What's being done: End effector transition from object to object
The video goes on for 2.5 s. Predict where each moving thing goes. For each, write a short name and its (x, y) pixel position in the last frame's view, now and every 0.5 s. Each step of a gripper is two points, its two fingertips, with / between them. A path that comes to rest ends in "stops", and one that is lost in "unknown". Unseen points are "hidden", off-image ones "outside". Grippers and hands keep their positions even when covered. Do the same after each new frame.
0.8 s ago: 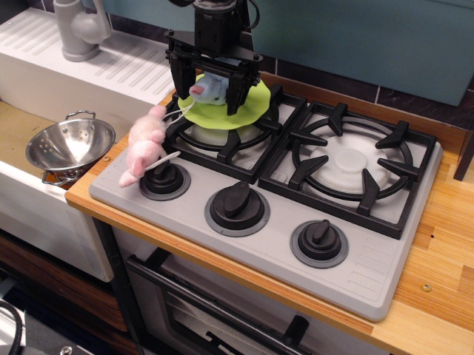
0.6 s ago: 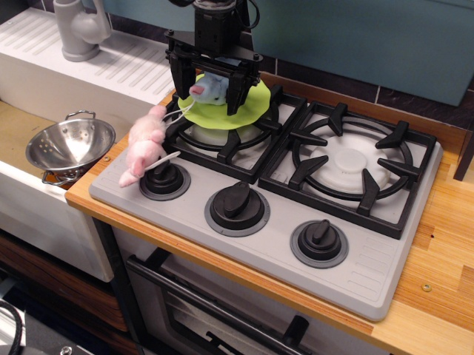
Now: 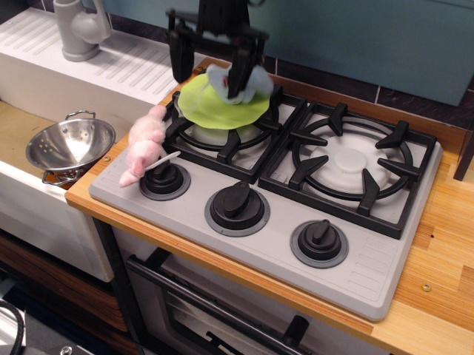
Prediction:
black robot gripper: (181, 82)/(231, 98) (174, 81)/(226, 97) (133, 85)/(187, 105) (111, 108)/(167, 125) (120, 122)/(174, 140) (115, 136)/(171, 154)

